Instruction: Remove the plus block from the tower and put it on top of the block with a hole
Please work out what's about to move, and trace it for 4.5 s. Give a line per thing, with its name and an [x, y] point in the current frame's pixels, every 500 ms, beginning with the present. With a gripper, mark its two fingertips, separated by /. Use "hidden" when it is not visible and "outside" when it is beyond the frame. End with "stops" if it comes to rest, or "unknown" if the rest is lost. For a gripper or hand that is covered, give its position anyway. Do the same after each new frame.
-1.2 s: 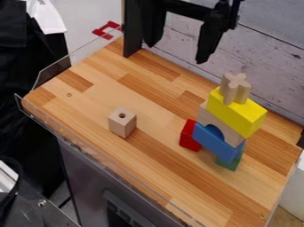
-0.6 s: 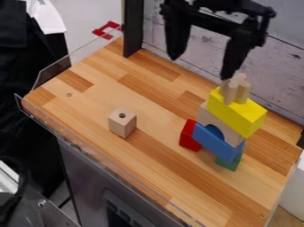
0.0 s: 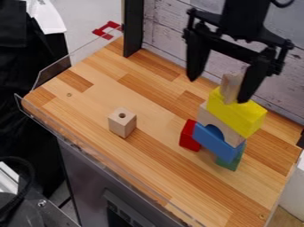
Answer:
wooden plus block: [235, 88] [235, 88] [240, 89] [225, 46] [165, 47] [119, 82] [107, 112] [116, 114] [119, 110] [119, 110]
black gripper: [192, 80]/[242, 101] [209, 86]/[255, 107] [223, 92]/[246, 103] [209, 52]/[223, 56] [150, 53]/[163, 57] [104, 87]/[116, 91] [93, 120]/[104, 122] [103, 122]/[114, 124] [107, 117]/[117, 119] [106, 117]/[118, 119]

